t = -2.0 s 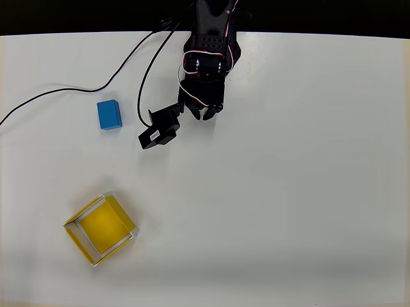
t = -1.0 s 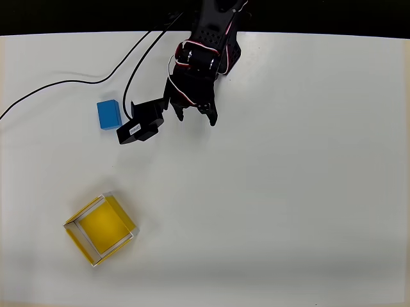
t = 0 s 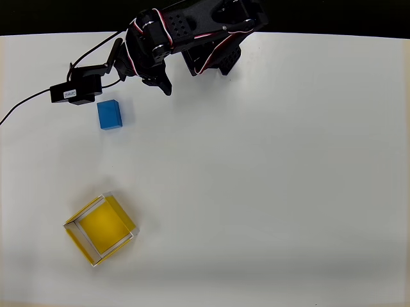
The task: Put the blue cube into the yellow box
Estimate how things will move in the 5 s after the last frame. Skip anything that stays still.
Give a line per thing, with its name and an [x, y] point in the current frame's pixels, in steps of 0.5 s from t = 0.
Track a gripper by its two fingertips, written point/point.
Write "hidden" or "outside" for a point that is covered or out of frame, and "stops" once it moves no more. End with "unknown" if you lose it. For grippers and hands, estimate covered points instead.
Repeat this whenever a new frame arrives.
blue cube: [110, 114] [110, 114] [110, 114] [110, 114] [110, 114] [110, 114] [110, 114] [108, 116] [106, 118] [104, 120] [82, 162]
gripper: [125, 80]/[163, 96] [101, 90]/[139, 109] [97, 98]/[138, 111] [86, 102]/[127, 111] [92, 104]/[131, 113] [92, 110]/[129, 121] [95, 113]/[130, 124] [96, 115]/[123, 123] [99, 115]/[116, 120] [94, 120]/[109, 125] [70, 159]/[86, 167]

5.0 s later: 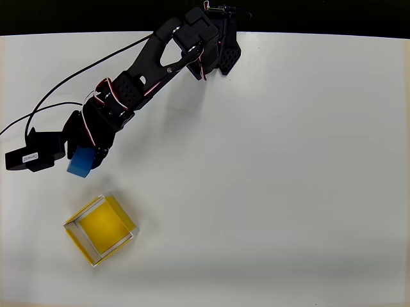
blue cube: [82, 162] [65, 201] [68, 228] [89, 234] [97, 232] [101, 235] stops
gripper: [70, 159]/[86, 167] [51, 203]/[67, 213] [56, 228]/[72, 238] [78, 235]/[93, 244] [85, 233]/[101, 243] [83, 235]/[105, 249] [118, 226]/[129, 231] [161, 177]/[165, 178] [185, 148]/[185, 148] [197, 127]/[197, 127] [201, 119]/[201, 119]

